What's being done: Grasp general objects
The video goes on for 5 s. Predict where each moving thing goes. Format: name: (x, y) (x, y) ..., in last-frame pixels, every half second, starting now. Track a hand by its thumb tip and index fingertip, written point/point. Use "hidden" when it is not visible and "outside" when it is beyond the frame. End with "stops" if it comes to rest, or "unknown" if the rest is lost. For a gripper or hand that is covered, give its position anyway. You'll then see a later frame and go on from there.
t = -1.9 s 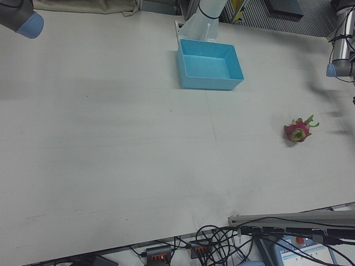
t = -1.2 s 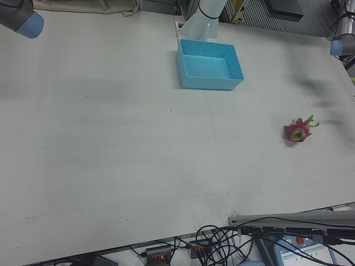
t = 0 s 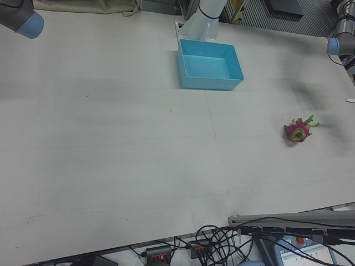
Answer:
five-fingered robot hand: (346, 100)/(354, 131) (338, 103)/(354, 133) (330, 105)/(353, 136) (322, 107)/(351, 138) (314, 108)/(342, 139) (305, 110)/(333, 140) (298, 110)/(326, 141) (296, 112)/(325, 142) (293, 114)/(325, 144) (290, 115)/(324, 145) (288, 116)/(322, 145)

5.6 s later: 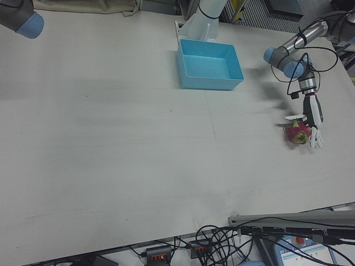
pink dragon fruit: (298, 132) (296, 132) (296, 132) (296, 133) (296, 130) (297, 127) (297, 124) (304, 112) (310, 99) (302, 81) (269, 54)
five-fingered robot hand: (286, 117)/(321, 146) (285, 119)/(320, 147) (285, 120)/(319, 148) (284, 121)/(317, 148) (288, 122)/(315, 144) (293, 122)/(314, 138) (297, 122)/(312, 132) (309, 106)/(308, 123) (321, 90)/(304, 113) (314, 68)/(288, 95) (280, 39)/(255, 65)

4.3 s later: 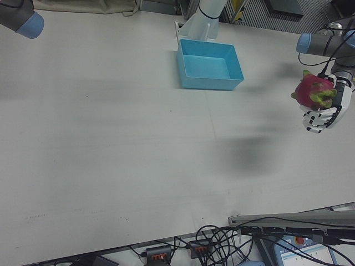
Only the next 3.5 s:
pink dragon fruit: (314, 92) (282, 65) (250, 38) (233, 30) (223, 30) (223, 41) (223, 53) (224, 60)
five-fingered robot hand: (328, 80)/(301, 108) (294, 51)/(268, 77) (260, 22)/(235, 47) (242, 14)/(220, 40) (232, 12)/(211, 37) (235, 16)/(212, 41) (238, 20)/(212, 44) (240, 23)/(212, 47)

